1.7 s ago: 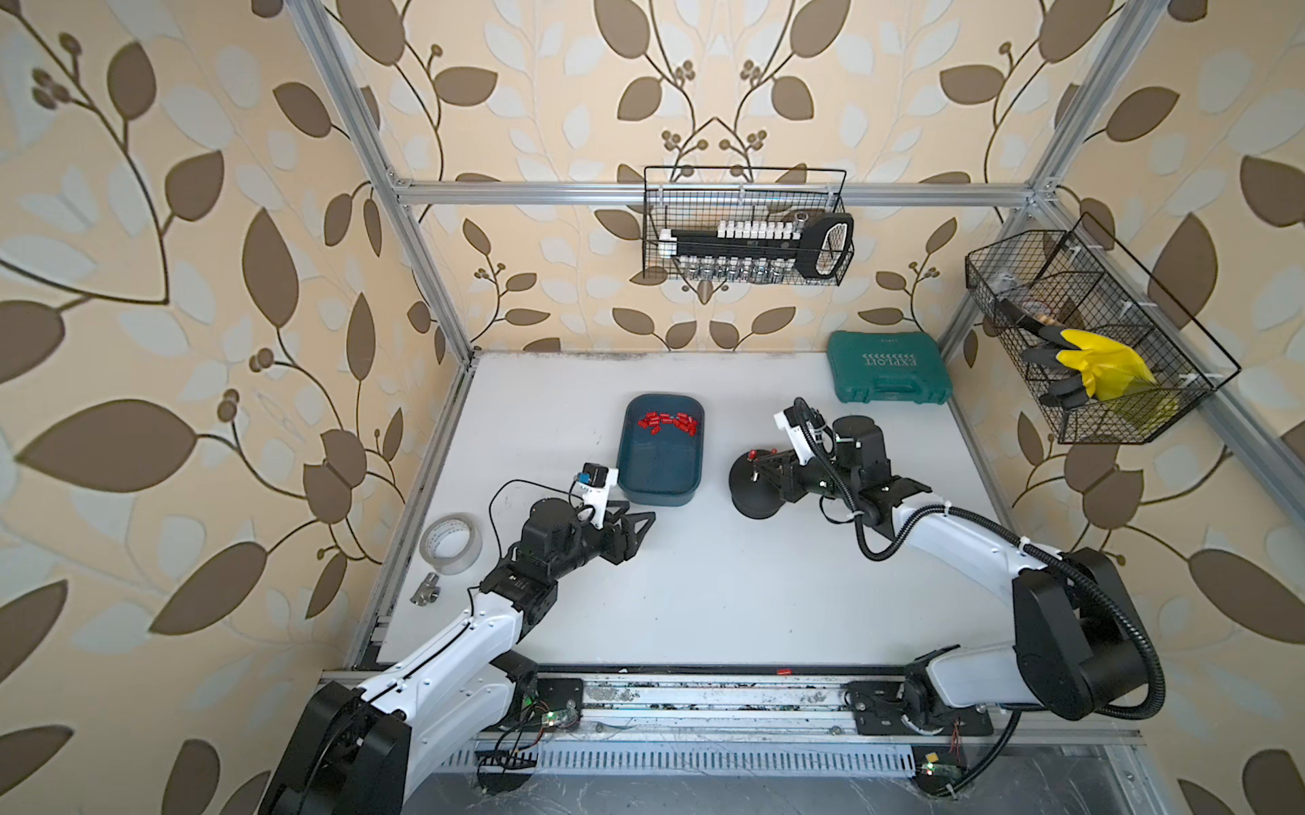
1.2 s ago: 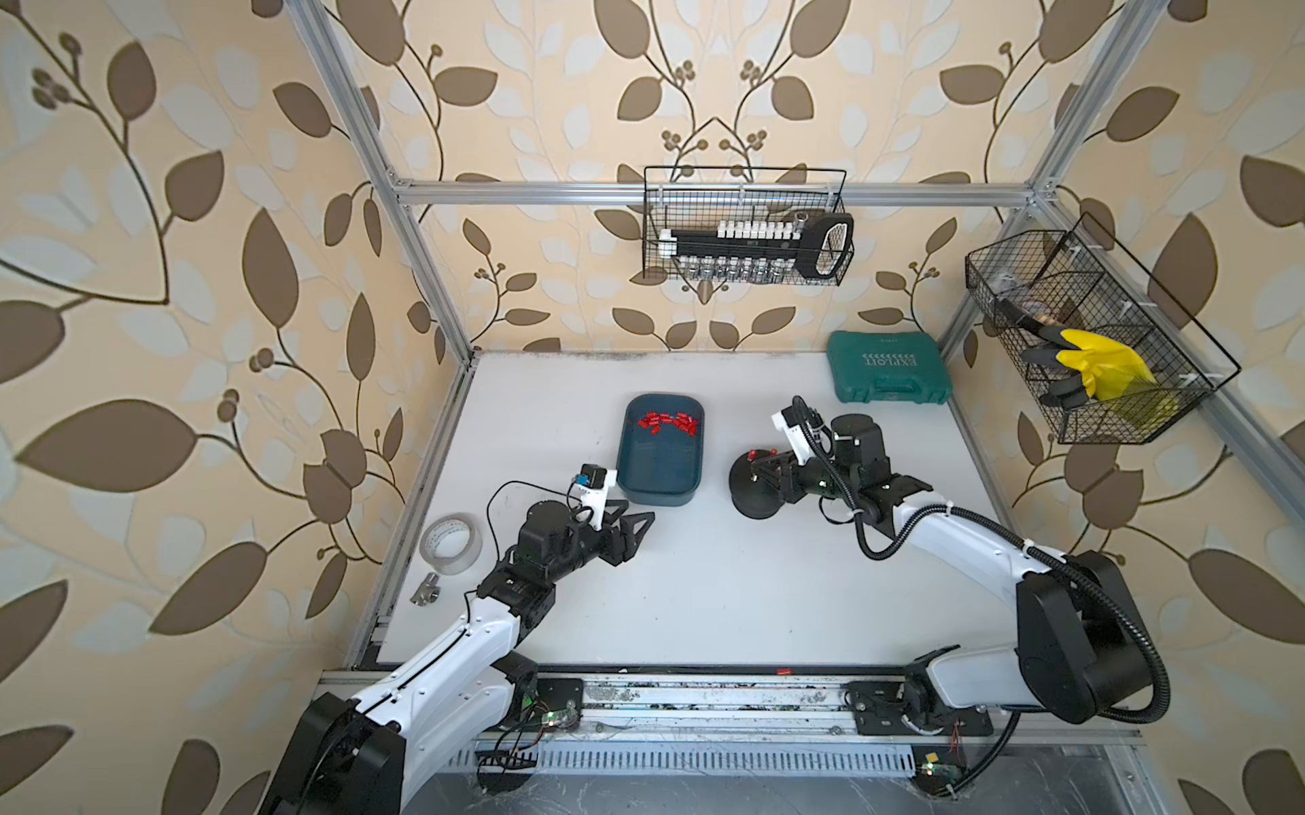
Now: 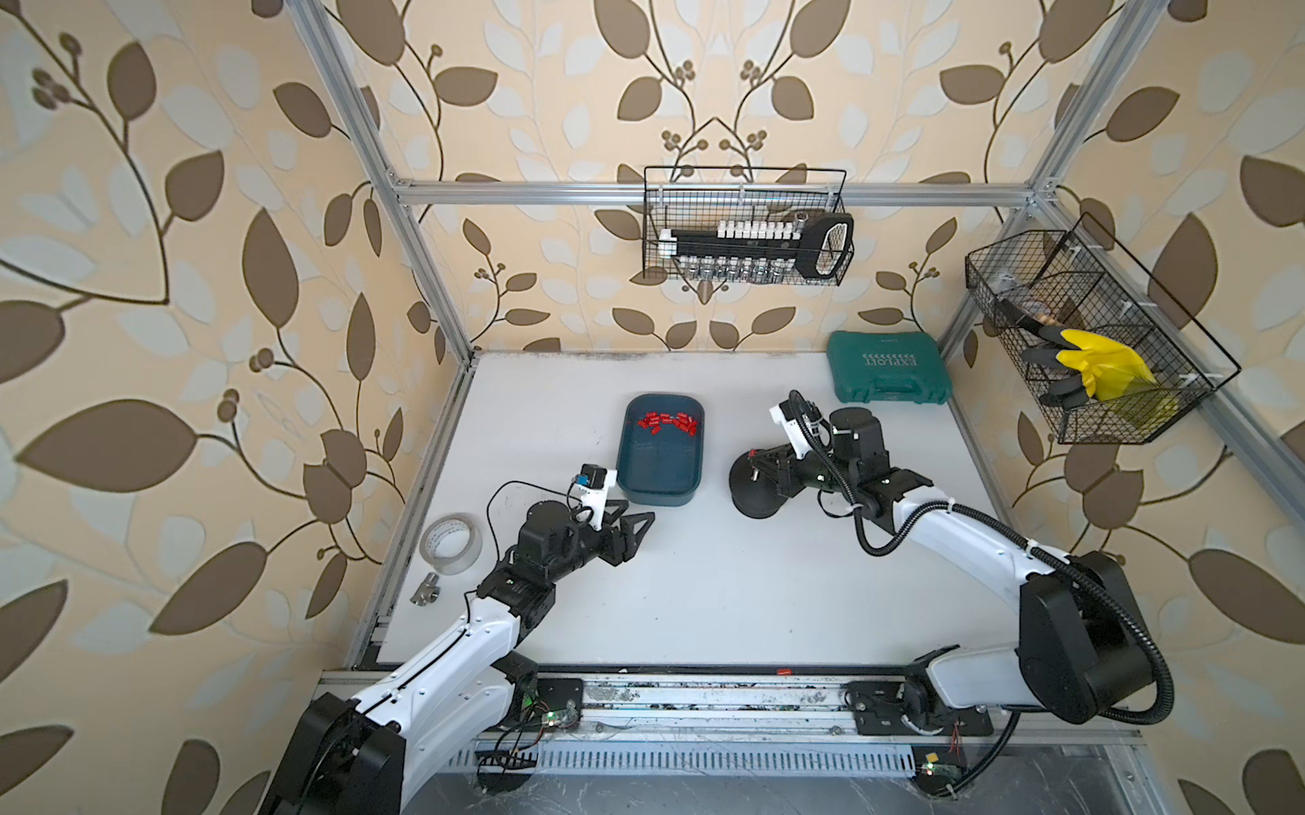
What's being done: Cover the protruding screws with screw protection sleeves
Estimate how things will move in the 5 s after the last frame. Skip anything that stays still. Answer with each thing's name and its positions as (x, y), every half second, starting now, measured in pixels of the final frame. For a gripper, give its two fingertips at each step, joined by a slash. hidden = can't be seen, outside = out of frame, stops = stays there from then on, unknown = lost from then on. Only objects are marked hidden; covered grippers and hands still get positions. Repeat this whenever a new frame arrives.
robot's right gripper: (752, 460)/(754, 458) (752, 461)/(754, 460) (753, 462)/(755, 461) (755, 466)/(757, 465) (756, 469)/(758, 468) (759, 471)/(761, 470) (762, 475)/(766, 473) (766, 486)/(777, 479) (782, 445)/(808, 443) (769, 479)/(806, 498) (763, 494)/(799, 514)

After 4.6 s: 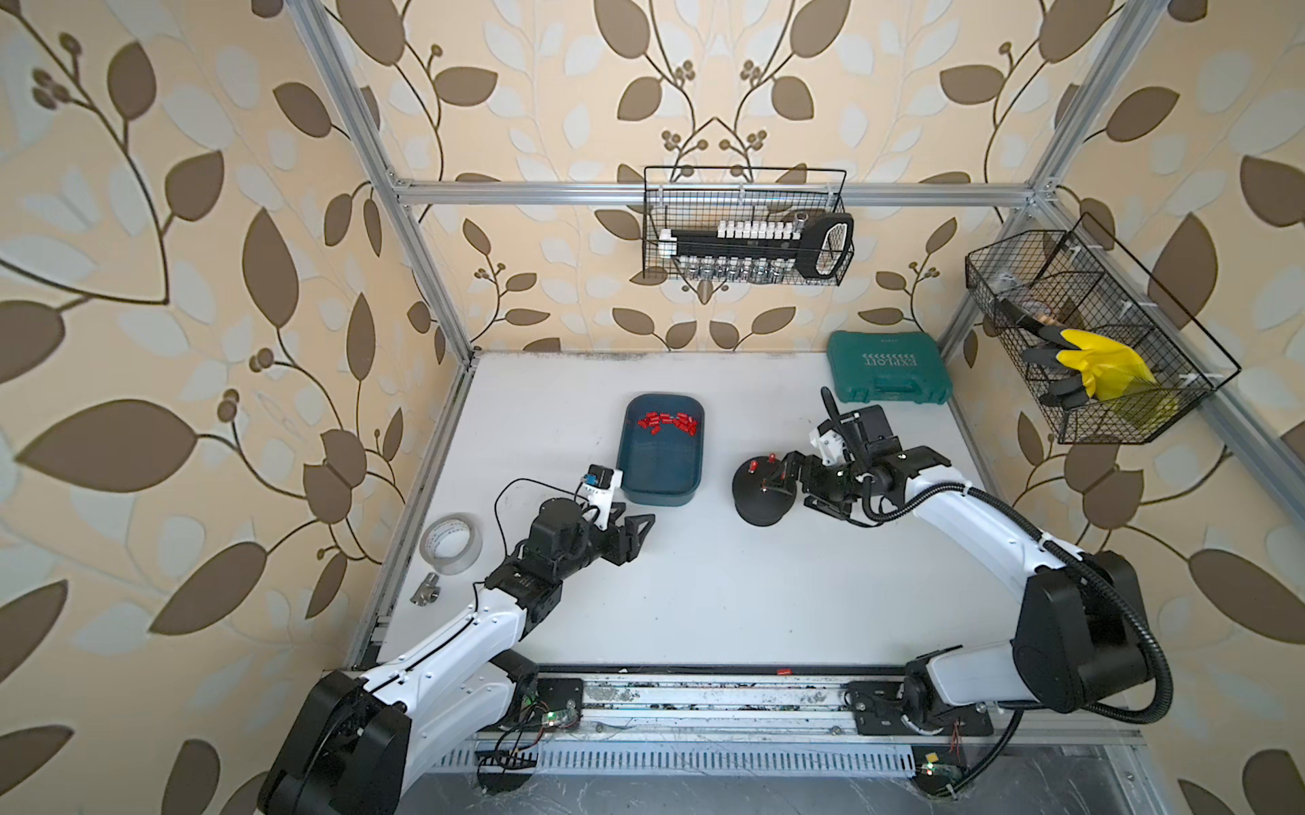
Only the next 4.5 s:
robot's left gripper: (625, 507)/(652, 518) (625, 507)/(653, 519) (623, 504)/(652, 516) (623, 503)/(653, 515) (623, 503)/(653, 515) (623, 503)/(653, 515) (549, 444)/(602, 438) (524, 482)/(573, 484) (527, 497)/(577, 497) (516, 473)/(564, 466)
robot's right gripper: (766, 483)/(804, 503) (764, 486)/(801, 506) (761, 462)/(796, 484) (759, 457)/(795, 479) (754, 453)/(792, 471) (753, 460)/(792, 476) (802, 413)/(852, 411) (844, 485)/(898, 485) (834, 489)/(884, 484) (843, 459)/(893, 459)

